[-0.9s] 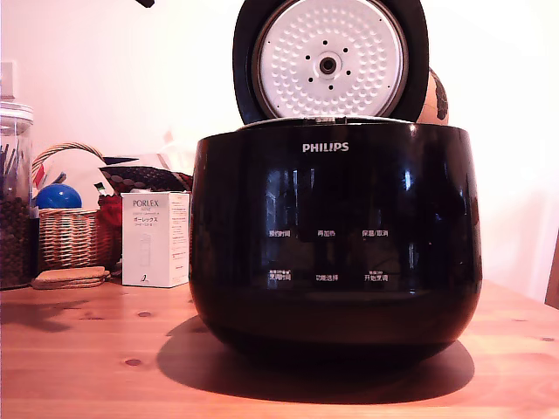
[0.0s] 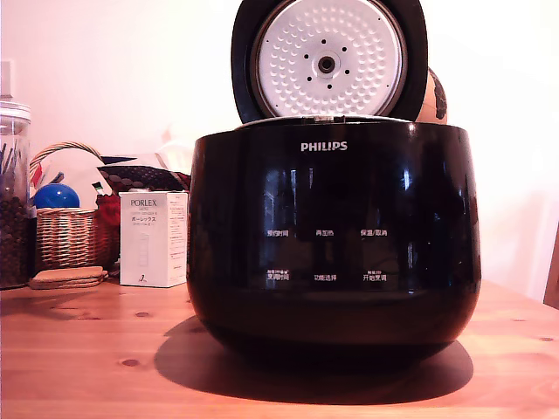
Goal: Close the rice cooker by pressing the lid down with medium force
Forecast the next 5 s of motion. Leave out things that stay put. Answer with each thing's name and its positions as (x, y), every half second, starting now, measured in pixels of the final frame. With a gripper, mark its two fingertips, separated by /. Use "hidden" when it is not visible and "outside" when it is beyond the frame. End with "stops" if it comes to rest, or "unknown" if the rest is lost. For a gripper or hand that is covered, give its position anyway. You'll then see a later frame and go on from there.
black rice cooker lid: (329, 55) (325, 55) (321, 54) (317, 53) (318, 53) (319, 52) (321, 53) (322, 54) (323, 56) (324, 58) (326, 67)
black robot gripper: outside outside outside (294, 17)/(285, 10) (303, 29)/(293, 22) (307, 36)/(295, 28) (305, 33)/(288, 26) (300, 22)/(280, 17) (296, 16)/(274, 10) (292, 14)/(267, 9) (284, 24)/(253, 22)

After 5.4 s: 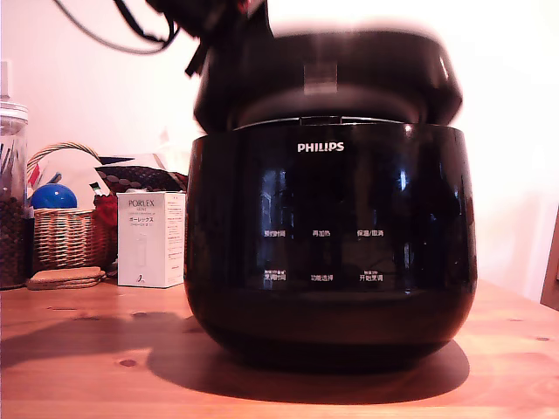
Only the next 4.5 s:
black rice cooker lid: (328, 79) (328, 80) (328, 84) (328, 89) (328, 93) (328, 95) stops
black robot gripper: (275, 38)/(238, 40) (265, 41)/(231, 46) (272, 47)/(238, 53) (284, 54)/(249, 59) (295, 61)/(260, 66) (299, 61)/(258, 67) (303, 61)/(256, 67) (307, 61)/(254, 67) (299, 64)/(260, 67) outside

